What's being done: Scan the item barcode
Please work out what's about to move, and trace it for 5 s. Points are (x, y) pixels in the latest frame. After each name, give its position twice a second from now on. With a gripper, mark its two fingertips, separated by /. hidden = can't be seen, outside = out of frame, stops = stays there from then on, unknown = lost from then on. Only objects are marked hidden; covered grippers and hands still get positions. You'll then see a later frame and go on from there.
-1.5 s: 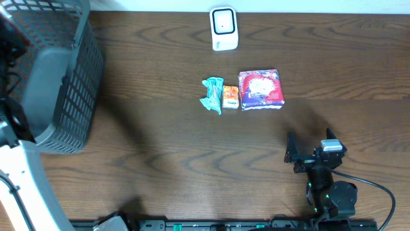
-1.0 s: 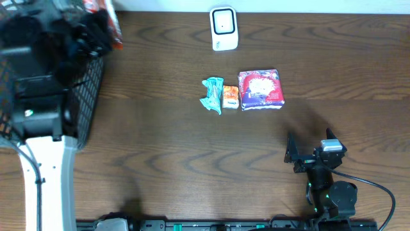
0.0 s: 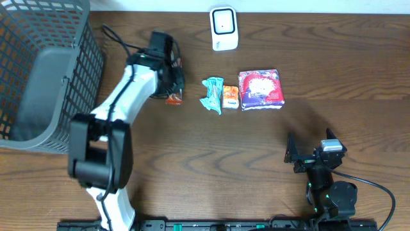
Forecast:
orange-brown candy bar: (175, 80) (179, 83) (183, 85) stops
left gripper: (174, 78)/(181, 81) (178, 74)/(180, 77) (181, 69)/(179, 74) (175, 69)/(170, 74) (168, 77)/(164, 81) stops

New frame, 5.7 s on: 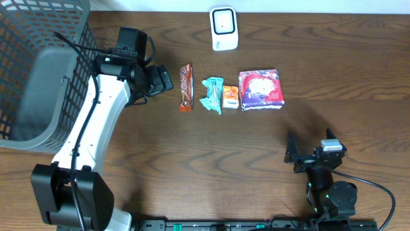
right gripper: (290, 133)/(328, 129) (290, 133)/(328, 129) (290, 133)/(328, 129) (286, 135)/(315, 127) (283, 138)/(302, 125) (283, 139)/(302, 124) (282, 131)/(307, 116) (274, 110)/(303, 101) (267, 107)/(277, 105) (266, 106)/(272, 106) (264, 106)/(270, 106)

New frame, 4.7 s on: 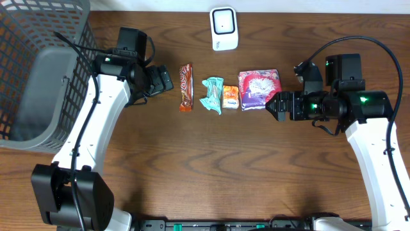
right gripper: (266, 106)/(272, 106) (263, 107)/(270, 107) (259, 108)/(266, 108) (251, 112)/(258, 111) (251, 103)/(258, 104) (266, 98)/(270, 100) (279, 96)/(281, 98) (280, 96)/(282, 98) (278, 96)/(280, 99) (275, 97)/(278, 100) (272, 99)/(275, 102)

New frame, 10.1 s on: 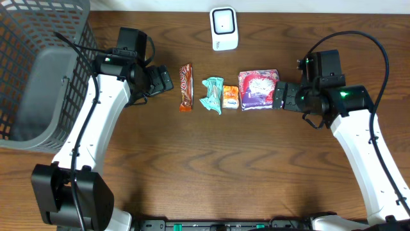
right gripper: (273, 94)/(275, 97) (272, 95)/(275, 98) (272, 94)/(275, 96) (263, 93)/(267, 96) (255, 92)/(260, 94) (252, 89)/(257, 91) (249, 86)/(254, 89) (239, 87)/(245, 90) (231, 92)/(237, 94) (234, 92)/(239, 93) (236, 91)/(240, 93)

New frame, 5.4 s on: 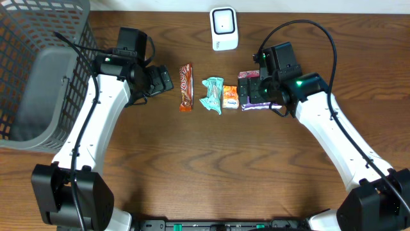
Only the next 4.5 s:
right gripper: (238, 91)/(242, 93) (239, 96)/(242, 98) (242, 86)/(245, 89) (247, 77)/(250, 81) (250, 77)/(253, 81) (250, 76)/(253, 80) (261, 69)/(263, 74) (275, 69)/(276, 73) (268, 78)/(273, 81) (267, 82)/(272, 85)

